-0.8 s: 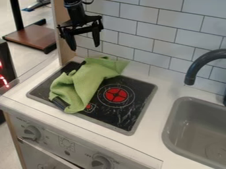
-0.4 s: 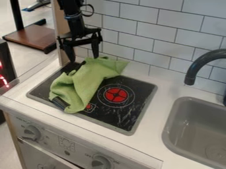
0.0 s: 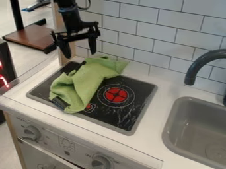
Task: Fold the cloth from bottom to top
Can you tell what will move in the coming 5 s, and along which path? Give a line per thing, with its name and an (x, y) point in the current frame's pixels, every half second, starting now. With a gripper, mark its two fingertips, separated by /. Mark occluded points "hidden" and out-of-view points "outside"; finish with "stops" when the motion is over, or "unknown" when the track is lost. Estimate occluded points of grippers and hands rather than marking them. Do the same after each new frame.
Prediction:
green cloth: (85, 82) (85, 82) (85, 82) (85, 82) (85, 82) (86, 82) (87, 81) (89, 78) (91, 75) (92, 73) (92, 72)
black robot gripper: (69, 59)/(93, 54) (59, 69)/(86, 65) (46, 80)/(73, 75) (38, 91)/(65, 86) (38, 101)/(65, 97) (41, 108)/(65, 106) (51, 102)/(66, 101) (57, 91)/(68, 90) (64, 81)/(70, 79) (71, 74)/(76, 72) (80, 71)/(85, 69)

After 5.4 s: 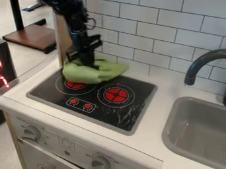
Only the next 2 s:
black robot gripper: (87, 68)/(91, 66) (90, 72)/(94, 70) (90, 74)/(99, 70) (86, 69)/(104, 60) (82, 59)/(101, 50)

